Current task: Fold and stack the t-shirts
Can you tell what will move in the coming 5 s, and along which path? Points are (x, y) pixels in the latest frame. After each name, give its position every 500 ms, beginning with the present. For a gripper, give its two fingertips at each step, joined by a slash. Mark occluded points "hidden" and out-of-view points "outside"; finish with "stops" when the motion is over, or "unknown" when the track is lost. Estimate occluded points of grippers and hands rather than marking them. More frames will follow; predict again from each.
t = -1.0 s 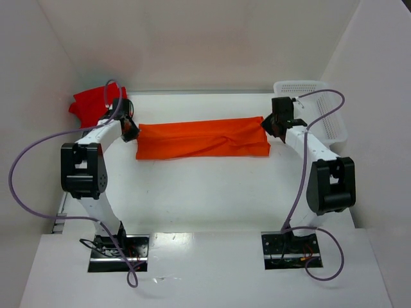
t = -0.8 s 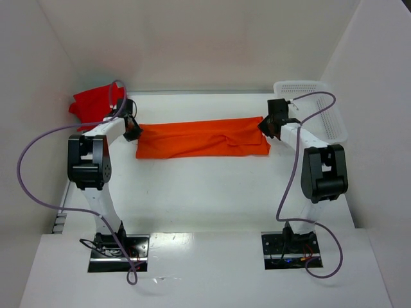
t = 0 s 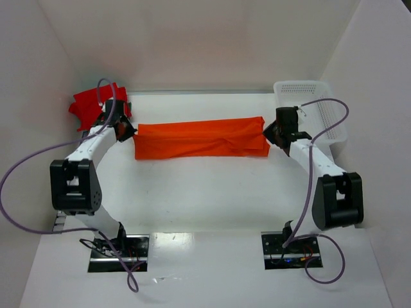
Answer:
left gripper: (137, 130)/(134, 134) (133, 147)/(130, 152) (133, 151)/(131, 156) (136, 144)/(133, 149) (138, 138)/(135, 143) (139, 132)/(137, 136) (140, 131)/(138, 136) (144, 118)/(129, 126) (156, 118)/(131, 129) (171, 135)/(143, 143) (172, 139)/(143, 147)
right gripper: (263, 133)/(265, 137) (264, 147)/(267, 152) (265, 156)/(268, 161) (263, 147)/(265, 152) (259, 139)/(261, 144) (256, 134)/(259, 138) (256, 132)/(258, 137) (256, 118)/(270, 131) (250, 123)/(269, 137) (240, 145)/(258, 157) (240, 142)/(253, 151)

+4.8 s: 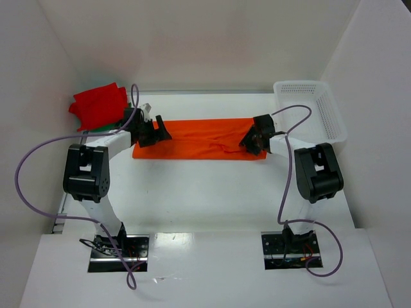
left gripper: (171, 139)/(143, 146) (172, 141)/(143, 149) (172, 142)/(143, 150) (173, 141)/(143, 150) (172, 139)/(143, 147) (172, 137)/(142, 144) (171, 136)/(142, 143) (170, 133)/(140, 141) (168, 130)/(141, 135) (170, 125)/(157, 143) (179, 135)/(162, 150)
right gripper: (240, 144)/(255, 155) (241, 137)/(248, 142) (238, 129)/(243, 133) (234, 118)/(246, 127) (236, 128)/(251, 136) (236, 144)/(247, 148) (229, 133)/(235, 136) (222, 124)/(237, 130) (228, 110)/(249, 120) (234, 124)/(254, 135) (234, 123)/(256, 135)

